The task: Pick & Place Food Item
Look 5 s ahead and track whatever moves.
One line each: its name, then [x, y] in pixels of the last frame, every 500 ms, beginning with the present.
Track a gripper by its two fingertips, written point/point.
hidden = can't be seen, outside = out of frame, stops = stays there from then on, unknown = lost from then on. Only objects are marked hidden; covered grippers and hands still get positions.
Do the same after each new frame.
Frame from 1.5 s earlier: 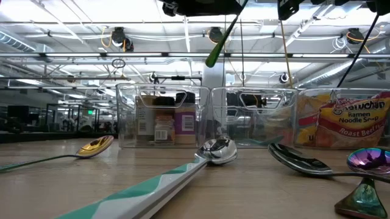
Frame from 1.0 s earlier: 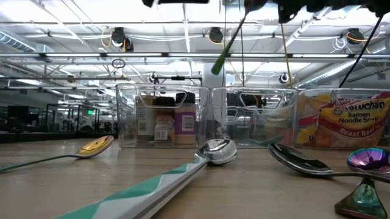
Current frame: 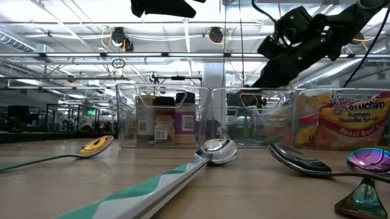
small iridescent spoon: [246, 116] [248, 124] [250, 133] [251, 141] stops
iridescent spoon with gold bowl: [61, 155] [61, 155] [61, 155] [61, 155] [61, 155] [61, 155] [61, 155] [61, 155] [61, 155] [66, 119] [127, 61]
robot's left gripper: [197, 14]/outside [197, 15]/outside [197, 17]/outside [158, 66]/[159, 50] [121, 79]/[117, 60] [97, 115]/[96, 96] [92, 131]/[91, 114] [103, 151]/[96, 141] [104, 157]/[102, 154] [114, 115]/[113, 115] [159, 22]/[159, 21]
robot's right gripper: [246, 99]/[246, 99] [244, 101]/[244, 102] [251, 52]/[247, 62] outside outside outside outside outside outside outside outside

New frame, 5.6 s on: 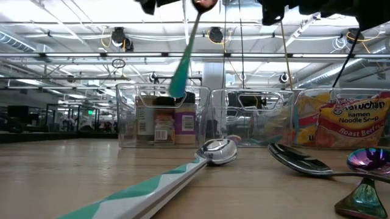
iridescent spoon with gold bowl: [191, 45] [198, 45] [204, 45] [207, 44] [208, 44] [233, 30] [247, 35] [249, 62] [252, 74] [254, 78] [255, 102]
robot's left gripper: outside outside outside outside outside outside outside [215, 15]/outside [215, 19]/outside stops
robot's right gripper: outside [236, 1]/[224, 15] outside/[219, 14] [221, 6]/[215, 17] [218, 14]/[218, 14] [224, 17]/[224, 17] [250, 11]/[250, 11] [255, 40]/[255, 40] [254, 55]/[254, 55] [254, 52]/[254, 52] [256, 86]/[256, 86]

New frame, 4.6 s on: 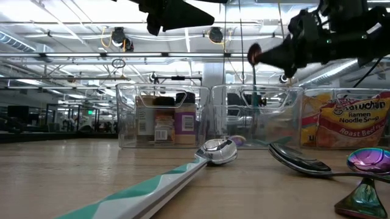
iridescent spoon with gold bowl: [255, 79] [255, 108] [255, 137] stops
spoon with green and white handle: [165, 184] [165, 184] [165, 184] [165, 184] [165, 184] [165, 184] [159, 185] [137, 157] [168, 74] [215, 46] [211, 45]
robot's left gripper: [215, 19]/outside [215, 19]/outside [215, 20]/outside [215, 20]/outside [213, 56]/[217, 20] [211, 135]/[224, 124] [210, 158]/[218, 151] [209, 149]/[209, 148] [217, 11]/[217, 10] outside outside
robot's right gripper: [254, 62]/[254, 62] [255, 89]/[255, 89] [252, 85]/[252, 87] [256, 54]/[253, 62] outside outside outside outside outside [272, 8]/[263, 18] [255, 5]/[248, 17]

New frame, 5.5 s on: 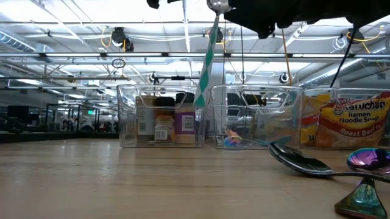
spoon with green and white handle: [210, 49] [210, 52] [230, 57] [236, 63] [241, 69] [247, 77] [253, 92] [260, 106] [262, 110] [260, 119] [259, 139]
robot's left gripper: outside outside [220, 0]/outside outside [148, 3]/outside [153, 17]/outside stops
robot's right gripper: [227, 13]/[224, 25] [224, 12]/[223, 15] [224, 12]/[224, 12] outside outside [236, 57]/[236, 57] [241, 87]/[241, 87] [243, 88]/[243, 88] [246, 94]/[246, 94] [247, 97]/[248, 98] [243, 83]/[245, 86]

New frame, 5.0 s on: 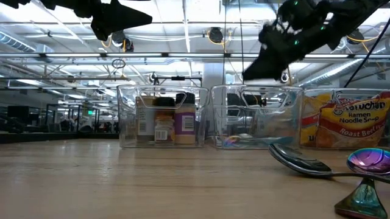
black spoon: [326, 167] [326, 167] [326, 167] [326, 167] [326, 167] [326, 167] [326, 167] [325, 156] [349, 164] [346, 163] [345, 163]
robot's left gripper: [153, 18]/outside [161, 51]/[166, 25] [248, 83]/[258, 52] [258, 154]/[277, 143] [267, 152]/[279, 143] [269, 147]/[283, 136] [266, 152]/[277, 144] [269, 148]/[269, 148] [266, 150]/[266, 150] [290, 112]/[299, 102] outside
robot's right gripper: [243, 83]/[245, 86] outside outside outside outside outside outside outside outside outside outside/[372, 33]

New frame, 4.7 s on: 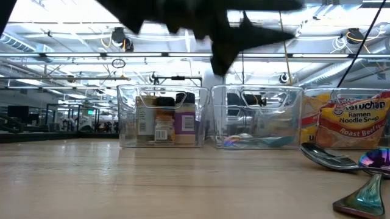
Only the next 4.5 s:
black spoon: [345, 163] [345, 163] [342, 163] [338, 164] [338, 164] [338, 164] [338, 164] [340, 158] [341, 114] [341, 12]
robot's left gripper: [297, 41]/[303, 14] outside outside [271, 7]/outside [271, 7]/outside [271, 7]/outside [271, 7]/outside [271, 7]/outside [271, 7]/outside outside
robot's right gripper: outside [387, 80]/[349, 87] [338, 149]/[314, 149] [331, 175]/[309, 173] [328, 165]/[307, 167] [317, 155]/[299, 160] [316, 176]/[296, 175] [304, 175]/[302, 175] [302, 144]/[302, 144] [278, 9]/[278, 9]

